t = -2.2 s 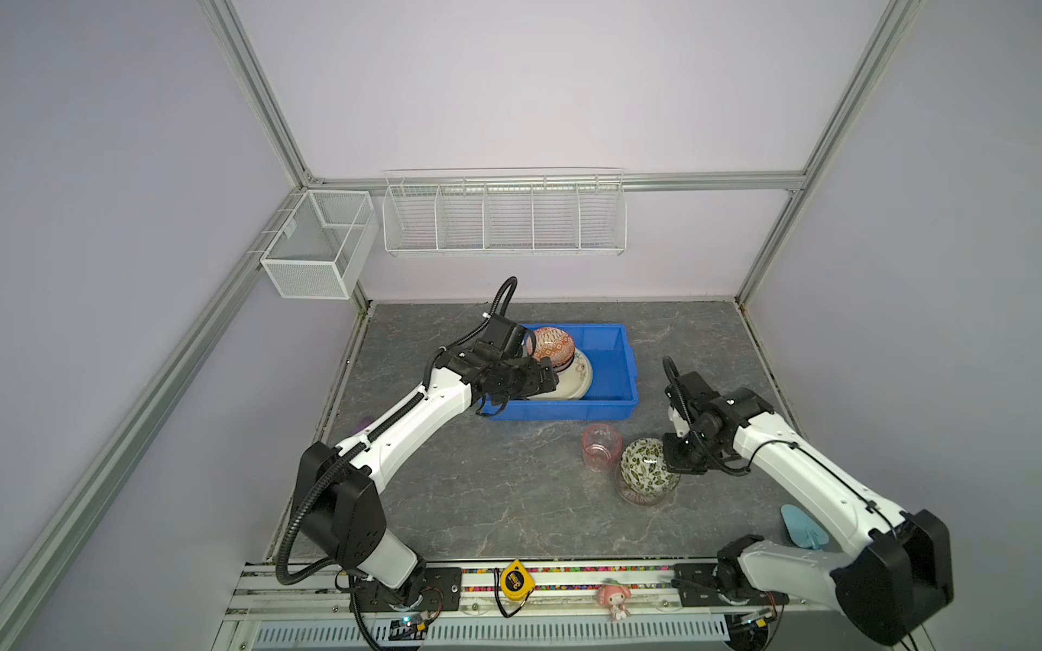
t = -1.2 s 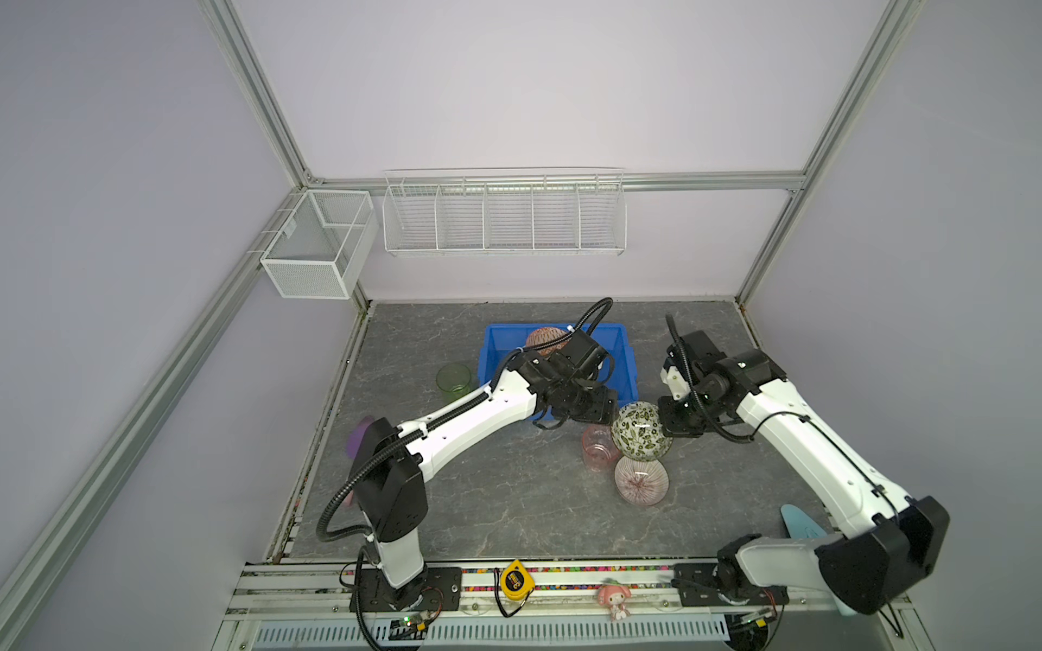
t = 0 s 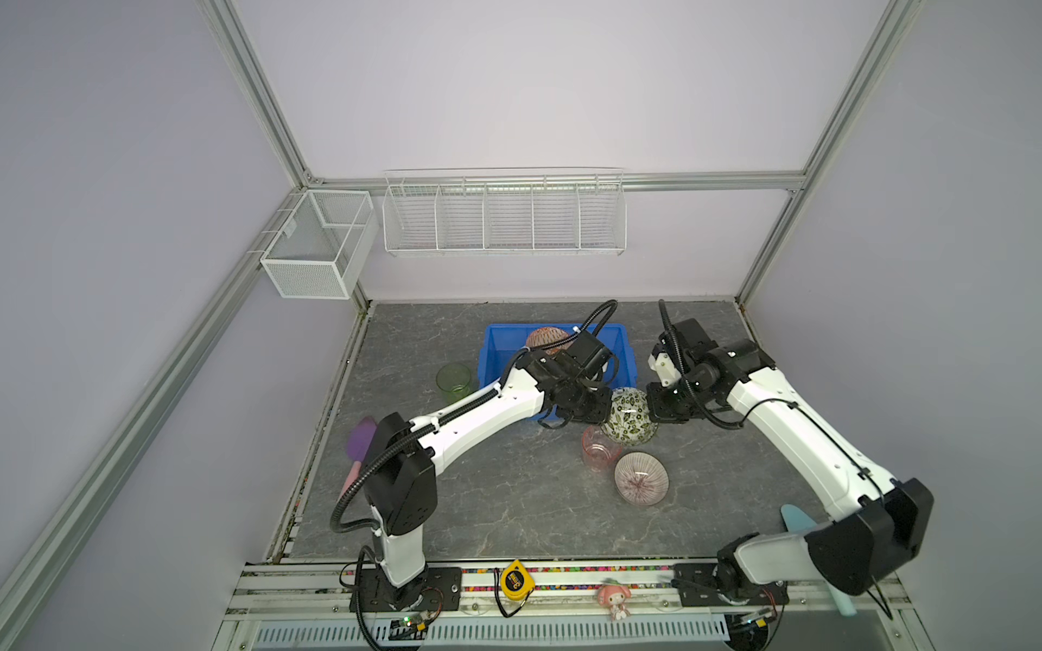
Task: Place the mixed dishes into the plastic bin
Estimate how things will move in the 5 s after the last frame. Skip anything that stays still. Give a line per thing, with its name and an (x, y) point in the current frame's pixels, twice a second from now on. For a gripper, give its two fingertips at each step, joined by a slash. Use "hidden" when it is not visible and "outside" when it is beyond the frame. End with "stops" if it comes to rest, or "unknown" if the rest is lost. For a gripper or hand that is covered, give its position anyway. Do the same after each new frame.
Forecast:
green leaf-patterned bowl: (628, 417) (626, 417) (622, 417) (616, 413) (592, 382) (555, 334) (554, 335) (552, 342) stops
robot's left gripper: (598, 417)/(609, 418) (598, 415)/(607, 416) (598, 416)/(600, 416) (594, 417)/(596, 417) (566, 373)/(568, 373) (534, 336)/(536, 336) (534, 337)/(536, 337) (532, 343)/(535, 342) (534, 344)/(537, 344) (531, 343)/(539, 342) (529, 342)/(548, 340)
robot's right gripper: (651, 414)/(652, 414) (648, 414)/(650, 414) (645, 414)/(647, 414) (637, 406)/(651, 407) (655, 399)/(688, 407) (660, 403)/(692, 412) (659, 410)/(691, 419) stops

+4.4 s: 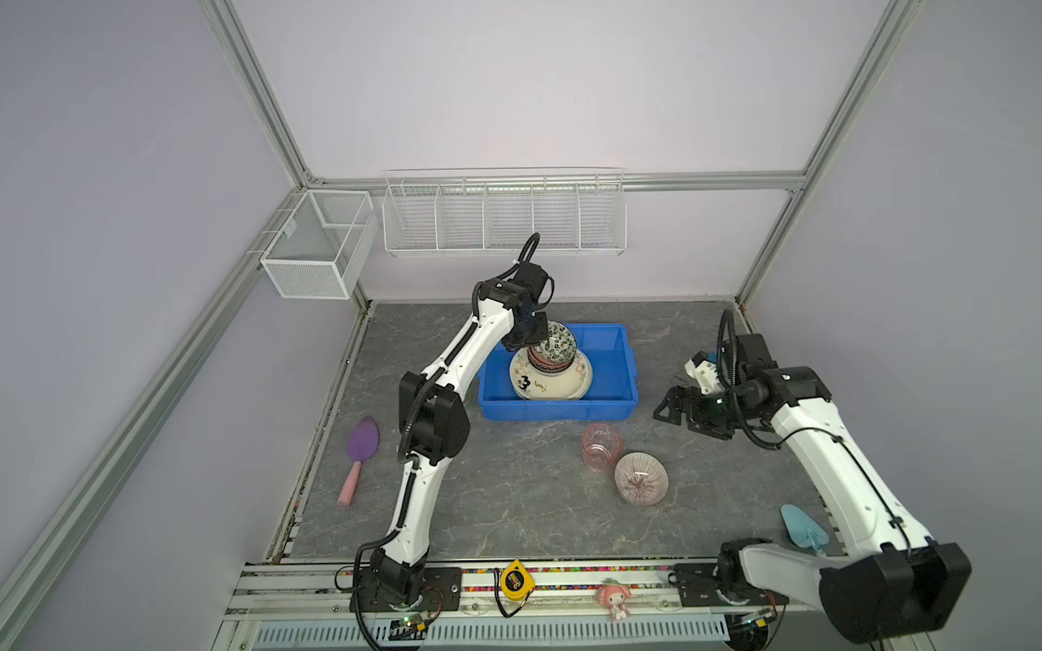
pink striped bowl: (641, 478) (641, 478) (641, 478) (641, 478) (641, 478) (641, 478) (646, 467) (652, 454) (658, 438) (647, 423) (637, 415)
robot's left gripper: (532, 343)/(538, 342) (530, 343)/(546, 340) (519, 331)/(556, 325) (495, 340)/(537, 329) (481, 378)/(522, 364) (489, 383)/(528, 369) (496, 384)/(533, 370) (502, 378)/(540, 365) (547, 384)/(587, 381) (569, 397)/(604, 399) (576, 400)/(609, 402)
robot's right gripper: (656, 414)/(688, 423) (657, 414)/(689, 423) (657, 417)/(690, 426) (654, 462)/(690, 467) (651, 474)/(673, 478) (654, 474)/(662, 475) (663, 472)/(665, 473) (673, 467)/(675, 467) (679, 438)/(681, 438) (669, 424)/(671, 424) (658, 414)/(659, 414)

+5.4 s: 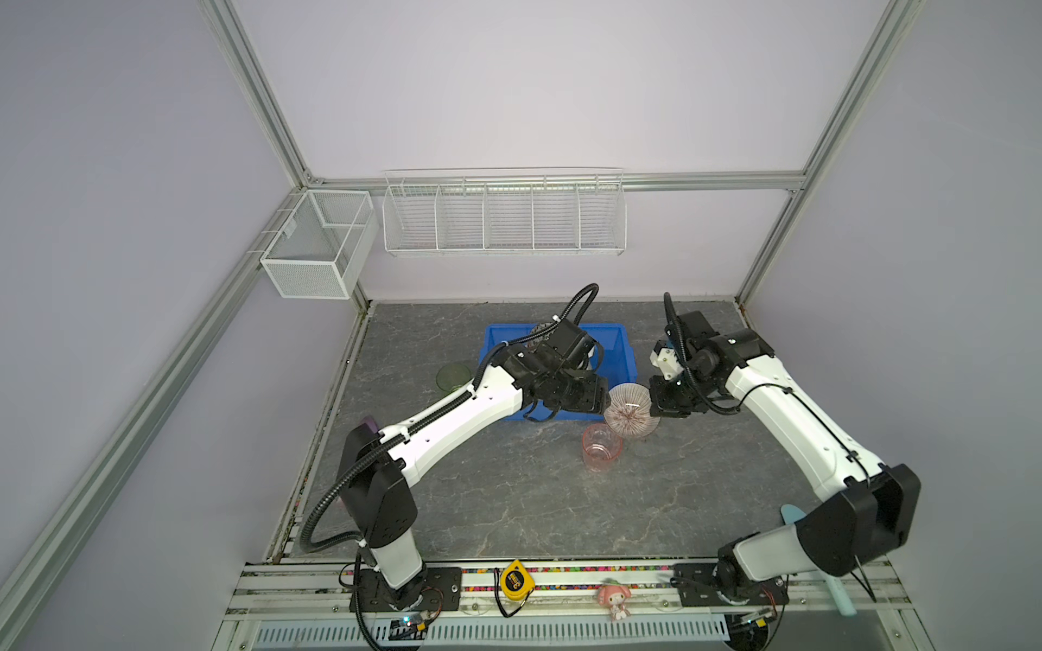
pink striped bowl: (630, 410) (622, 407) (617, 406) (613, 404) (610, 402) (580, 363) (558, 338) stops
robot's left gripper: (579, 401)/(609, 403) (583, 402)/(602, 403) (587, 400)/(597, 401) (588, 402)/(591, 402) (587, 403)/(589, 404) (557, 370)/(560, 370) (537, 335)/(539, 335) stops
robot's right gripper: (652, 410)/(653, 410) (642, 405)/(644, 405) (636, 404)/(638, 404) (633, 401)/(635, 401) (621, 395)/(635, 395) (638, 388)/(665, 389) (646, 402)/(679, 405) stops

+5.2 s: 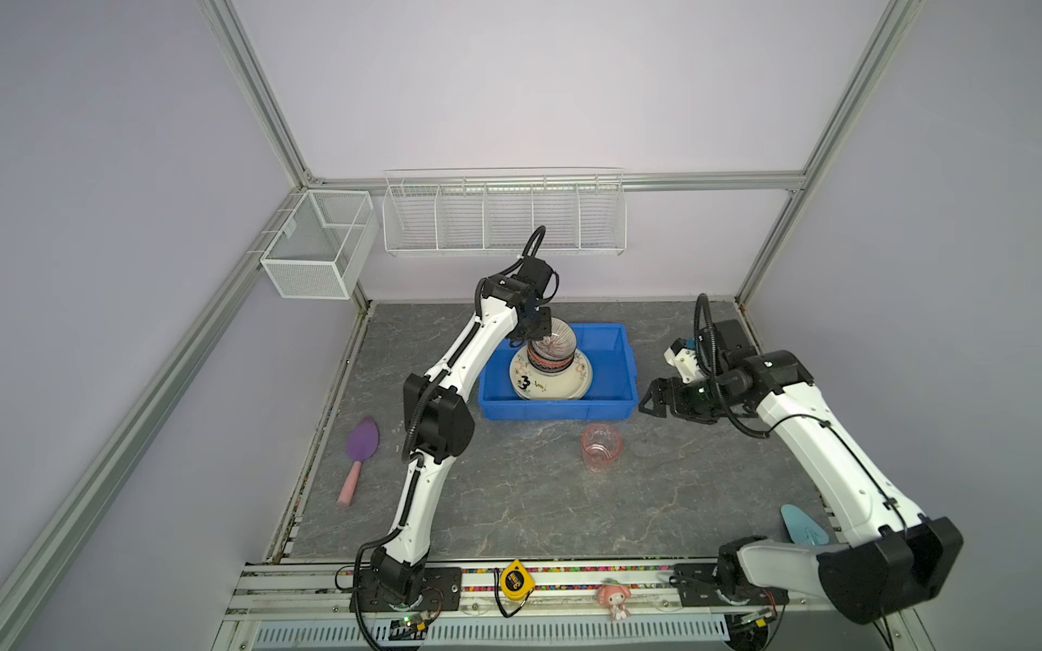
robot's left gripper: (533, 335)/(541, 335) (525, 335)/(548, 333) (511, 316)/(553, 312) (482, 333)/(527, 328) (466, 355)/(510, 347) (463, 356)/(507, 347) stops
robot's right gripper: (641, 406)/(673, 410) (641, 406)/(673, 410) (641, 406)/(677, 410) (616, 424)/(649, 421) (603, 433)/(625, 430) (601, 433)/(619, 431) (603, 433)/(618, 431) (607, 436)/(619, 434) (612, 437)/(616, 437) (621, 440)/(622, 440) (623, 438)/(624, 438)

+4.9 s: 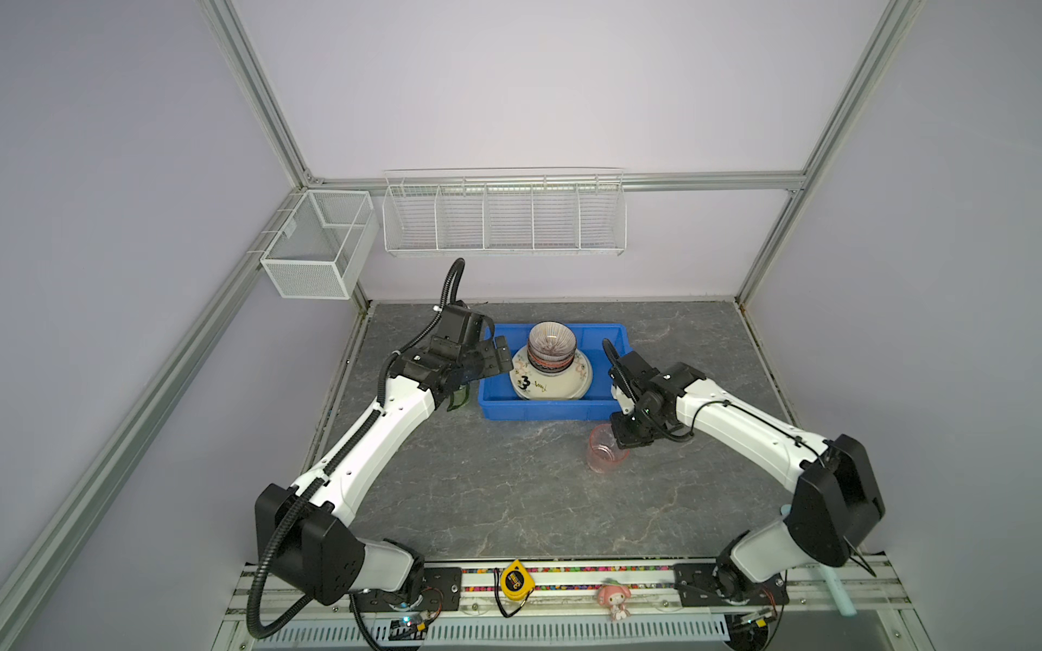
translucent pink cup: (609, 449) (611, 446) (607, 443) (606, 437) (607, 429) (611, 380) (612, 346) (608, 346) stops
robot's left gripper: (465, 363)/(507, 352) (466, 364)/(507, 353) (465, 364)/(506, 351) (461, 364)/(501, 351) (448, 362)/(488, 347) (431, 367)/(471, 349) (414, 373)/(454, 354) (410, 377)/(450, 358) (409, 379)/(450, 359) stops
robot's right gripper: (622, 438)/(623, 438) (623, 437)/(625, 437) (623, 434)/(624, 434) (621, 429)/(622, 429) (624, 422)/(625, 421) (637, 365)/(638, 365) (625, 326)/(626, 326) (617, 331)/(618, 331) stops

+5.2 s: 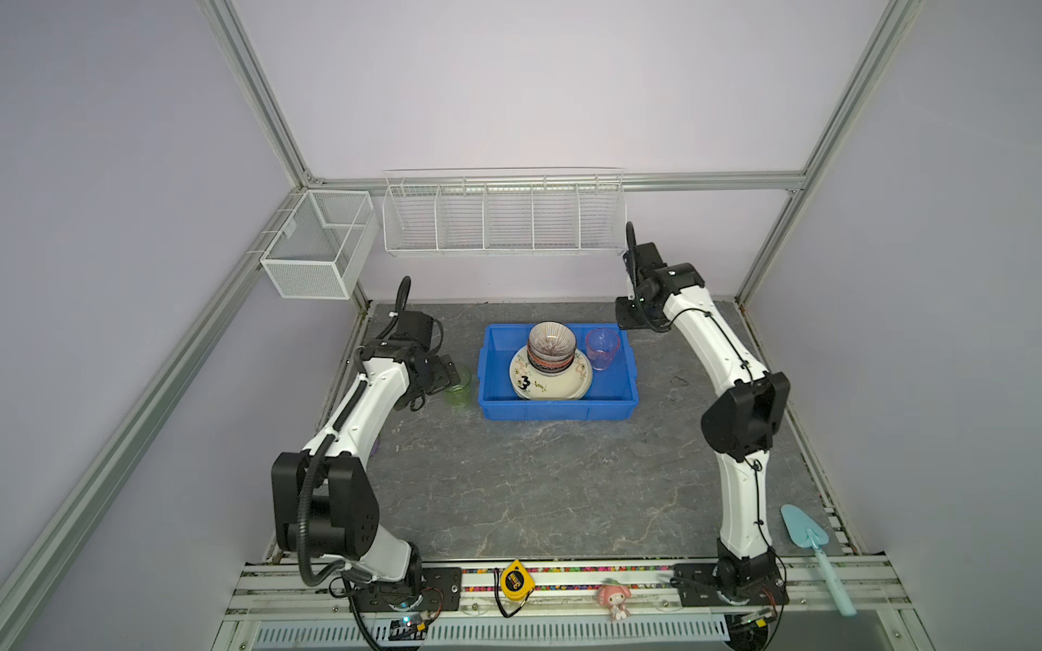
translucent green cup: (456, 384) (456, 384) (454, 382) (451, 379) (448, 376) (483, 347) (510, 354) (521, 360) (531, 366) stops
robot's left gripper: (410, 398)/(450, 380) (419, 398)/(446, 386) (428, 390)/(444, 383) (437, 387)/(441, 385) (433, 386)/(434, 385) (463, 352)/(464, 352) (504, 358)/(506, 358) (514, 362)/(515, 362) (517, 365)/(519, 365) stops
robot's right gripper: (622, 320)/(640, 319) (630, 356)/(667, 355) (651, 388)/(689, 387) (654, 394)/(692, 393) (638, 395)/(676, 394) (592, 378)/(626, 368) (556, 363)/(587, 351) (544, 354)/(565, 345) (545, 353)/(554, 349) (550, 349)/(551, 348) (554, 351)/(555, 350)

